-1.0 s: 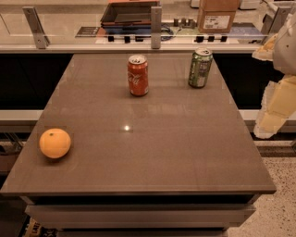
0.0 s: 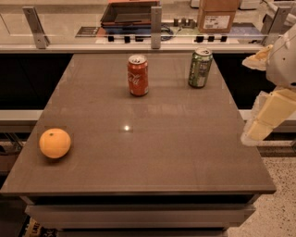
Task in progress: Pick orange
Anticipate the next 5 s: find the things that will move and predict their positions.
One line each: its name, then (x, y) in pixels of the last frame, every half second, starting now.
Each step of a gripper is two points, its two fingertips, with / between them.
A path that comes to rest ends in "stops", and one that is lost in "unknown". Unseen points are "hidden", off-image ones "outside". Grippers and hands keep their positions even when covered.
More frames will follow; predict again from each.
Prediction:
white robot gripper with yellow fingers: (243, 63)/(246, 142) (220, 73)/(221, 151) (198, 83)/(196, 161) (179, 86)/(175, 163) (159, 88)/(154, 166) (142, 90)/(136, 168) (130, 92)/(125, 168) (118, 94)/(113, 167) (101, 101)/(96, 173) (87, 108)/(79, 178) (74, 111)/(62, 181)

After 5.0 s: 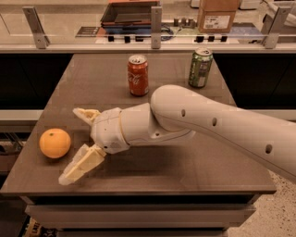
orange: (55, 144) (55, 144) (55, 144) (55, 143) (55, 143) (53, 143) (53, 138) (56, 127) (60, 112) (62, 103) (62, 97)
white robot gripper with yellow fingers: (74, 111)/(62, 181) (65, 110)/(48, 180) (58, 112)/(40, 174) (51, 117)/(34, 165) (44, 125)/(32, 156) (41, 129)/(32, 155) (41, 124)/(33, 149) (43, 113)/(36, 138) (46, 98)/(41, 123) (47, 89)/(42, 114) (48, 82)/(43, 109)

